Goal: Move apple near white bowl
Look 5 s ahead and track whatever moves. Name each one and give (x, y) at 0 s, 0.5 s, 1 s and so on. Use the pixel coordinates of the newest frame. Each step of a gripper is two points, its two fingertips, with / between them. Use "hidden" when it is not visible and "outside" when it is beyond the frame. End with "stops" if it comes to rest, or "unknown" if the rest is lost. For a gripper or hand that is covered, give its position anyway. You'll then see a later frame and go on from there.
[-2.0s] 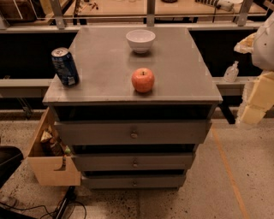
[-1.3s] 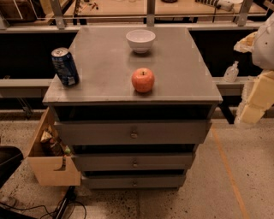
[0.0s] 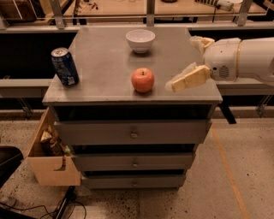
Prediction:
red apple: (143, 80) (143, 80) (143, 80) (143, 80) (143, 80) (143, 80) (143, 80) (143, 79) (141, 79) (141, 77) (142, 71)
robot gripper: (168, 87)/(192, 40) (162, 84)/(186, 38) (153, 87)/(178, 42) (143, 91)/(168, 48) (138, 94)/(162, 55) (136, 95)/(159, 60) (133, 92)/(151, 64) (133, 86)/(143, 68) (132, 86)/(142, 68) (131, 83)/(141, 66) (131, 77)/(142, 59)

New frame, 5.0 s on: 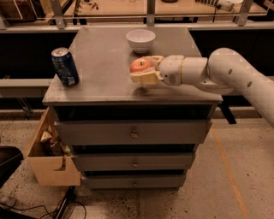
red apple: (142, 71) (140, 56) (135, 54) (135, 46) (144, 24) (150, 8) (151, 5) (146, 8) (141, 10) (143, 18) (143, 23)
robot gripper: (131, 77)/(142, 59) (130, 62)/(139, 45) (125, 58)/(134, 44) (126, 49)/(134, 36) (134, 27)/(143, 15) (140, 11)/(148, 0) (140, 8)/(149, 0) (135, 10)/(144, 1) (130, 12)/(139, 3) (132, 19)/(140, 11) (133, 24)/(141, 16)

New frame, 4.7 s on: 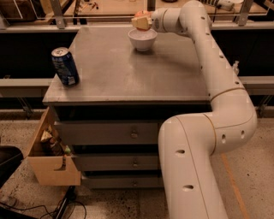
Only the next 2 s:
red apple: (143, 21) (143, 24) (143, 28) (141, 33) (140, 33)
robot gripper: (133, 22)/(141, 13) (133, 26)/(141, 17) (133, 30)/(140, 21) (130, 33)/(138, 26) (130, 33)/(137, 26)

